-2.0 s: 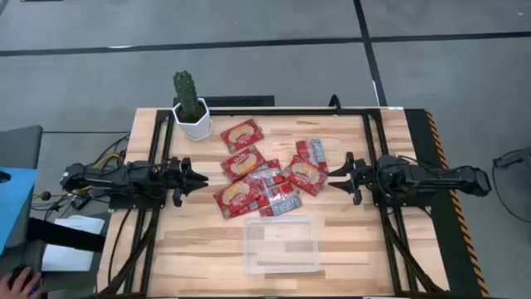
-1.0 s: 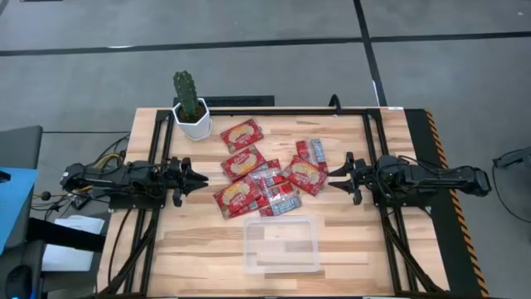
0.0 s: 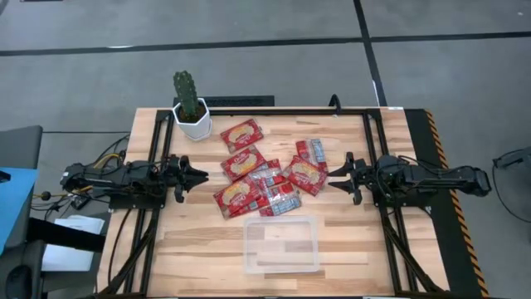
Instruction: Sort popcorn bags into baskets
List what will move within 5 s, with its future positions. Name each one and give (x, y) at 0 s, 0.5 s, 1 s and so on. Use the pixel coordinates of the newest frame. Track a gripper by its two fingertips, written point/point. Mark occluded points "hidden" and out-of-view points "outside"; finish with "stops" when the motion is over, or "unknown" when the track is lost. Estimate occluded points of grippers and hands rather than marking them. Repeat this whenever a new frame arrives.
robot's left gripper: (209, 174)/(209, 179) (206, 160)/(206, 163) (200, 150)/(199, 150) (196, 139)/(195, 140) (214, 144)/(217, 147) (217, 144)/(220, 147) (217, 146)/(221, 149) (216, 145)/(220, 148) (215, 146)/(220, 148) (244, 150)/(248, 155) (276, 156)/(278, 164)
robot's right gripper: (328, 184)/(327, 175) (327, 179)/(327, 171) (332, 165)/(330, 161) (338, 136)/(339, 131) (330, 160)/(336, 152) (319, 175)/(326, 165) (317, 181)/(322, 174) (318, 170)/(318, 170) (313, 167)/(313, 167) stops

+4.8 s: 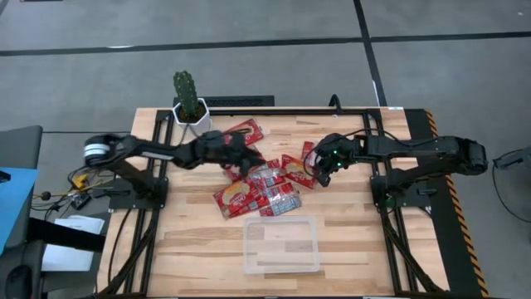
red popcorn bag: (300, 171) (298, 173) (297, 175) (297, 177) (296, 176) (296, 166) (301, 147) (305, 128) (311, 114) (315, 115) (325, 117)
robot's left gripper: (263, 155)/(266, 161) (282, 152)/(284, 162) (286, 155)/(285, 167) (289, 160)/(288, 171) (288, 170)/(287, 175) (287, 171)/(287, 171) (288, 161)/(288, 161) (290, 137)/(290, 137) (295, 121)/(295, 121) (296, 124)/(296, 125) (289, 137)/(289, 144)
robot's right gripper: (312, 169)/(312, 169) (311, 169)/(311, 169) (311, 172)/(311, 172) (310, 173)/(310, 173) (309, 173)/(309, 172) (307, 173)/(310, 166) (321, 160)/(325, 150) (327, 143)/(332, 134) (324, 123)/(328, 114) (311, 120)/(312, 114) (323, 115)/(324, 115)

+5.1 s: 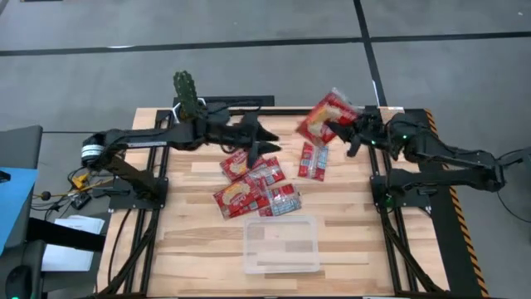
red popcorn bag: (328, 118) (300, 180) (276, 228) (263, 245) (258, 243) (261, 243) (265, 246) stops
robot's left gripper: (280, 137)/(281, 146) (240, 120)/(243, 130) (230, 125)/(232, 135) (228, 131)/(230, 140) (227, 134)/(229, 144) (226, 137)/(228, 147) (222, 140)/(225, 150) (220, 165)/(224, 173) (219, 180)/(224, 188) (223, 187)/(228, 195) (229, 200)/(230, 203)
robot's right gripper: (325, 124)/(326, 123) (299, 194)/(299, 194) (276, 234)/(277, 233) (260, 244)/(261, 243) (258, 246)/(261, 242) (261, 247)/(267, 241) (271, 245)/(275, 238) (274, 240)/(277, 232) (279, 233)/(283, 225) stops

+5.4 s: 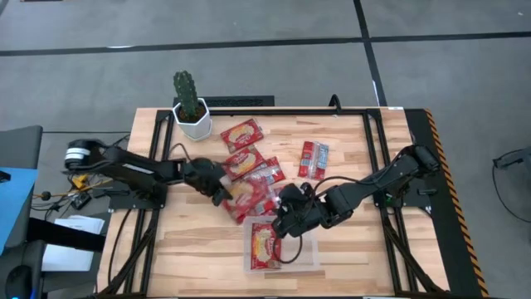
red popcorn bag: (245, 197) (240, 167) (237, 155) (236, 153) (236, 152) (259, 173) (291, 222) (300, 245) stops
robot's left gripper: (234, 197)/(234, 197) (231, 167)/(231, 167) (228, 163)/(228, 163) (226, 156)/(226, 156) (228, 157)/(228, 157) (230, 167)/(229, 170) stops
robot's right gripper: (273, 210)/(279, 203) (260, 198)/(271, 190) (245, 168)/(256, 162) (242, 156)/(253, 150) (242, 150)/(244, 149) (263, 163)/(264, 162) (299, 231)/(299, 231) (300, 236)/(301, 235) (301, 239)/(302, 238) (301, 241)/(306, 237) (307, 245)/(315, 239)

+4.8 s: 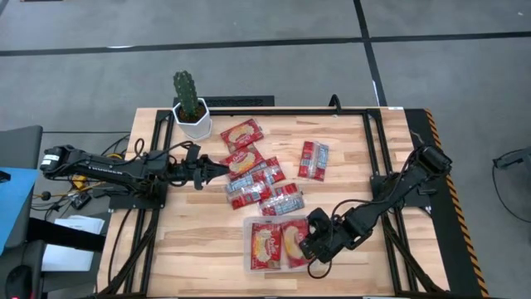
red popcorn bag with blue label: (249, 191) (249, 191) (249, 191) (249, 191) (256, 191) (254, 173) (251, 153) (252, 157) (251, 154) (264, 187) (271, 218)
robot's left gripper: (230, 167)/(229, 170) (229, 167)/(230, 170) (230, 177)/(233, 186) (240, 183)/(242, 194) (239, 194)/(240, 196) (244, 180)/(244, 180) (240, 158)/(240, 158) (241, 164)/(241, 164) (241, 162)/(241, 162) (241, 167)/(240, 171) (240, 170)/(238, 176)
robot's right gripper: (305, 242)/(313, 236) (298, 237)/(304, 231) (299, 220)/(307, 211) (299, 219)/(307, 209) (298, 217)/(306, 208) (289, 201)/(300, 195) (268, 180)/(277, 175) (259, 163)/(267, 158) (259, 159)/(261, 157) (268, 161)/(268, 161) (279, 225)/(279, 225)

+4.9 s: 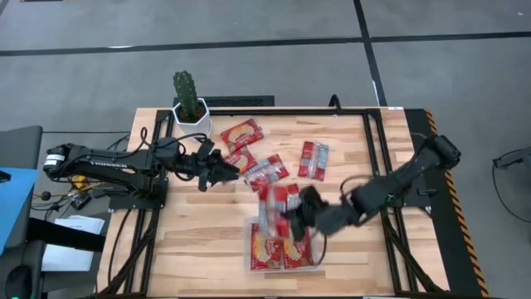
red popcorn bag with blue label: (274, 213) (261, 240) (262, 245) stops
red popcorn bag: (236, 164) (236, 164) (236, 164) (236, 164) (236, 165) (241, 170) (245, 174) (248, 170) (247, 161) (250, 165) (258, 167)
robot's left gripper: (240, 170)/(238, 176) (241, 169)/(238, 175) (240, 171)/(239, 177) (227, 159)/(232, 166) (222, 156)/(227, 163) (226, 167)/(230, 173) (234, 179)/(234, 180) (239, 171)/(239, 171) (232, 161)/(232, 161) (233, 167)/(233, 167) (233, 175)/(233, 178)
robot's right gripper: (281, 214)/(281, 214) (265, 242)/(265, 242) (268, 248)/(272, 244) (282, 234)/(289, 228) (285, 225)/(290, 219) (285, 225)/(290, 219) (284, 221)/(290, 216) (281, 203)/(288, 200) (263, 179)/(273, 176) (248, 171)/(256, 170) (256, 170)/(256, 170)

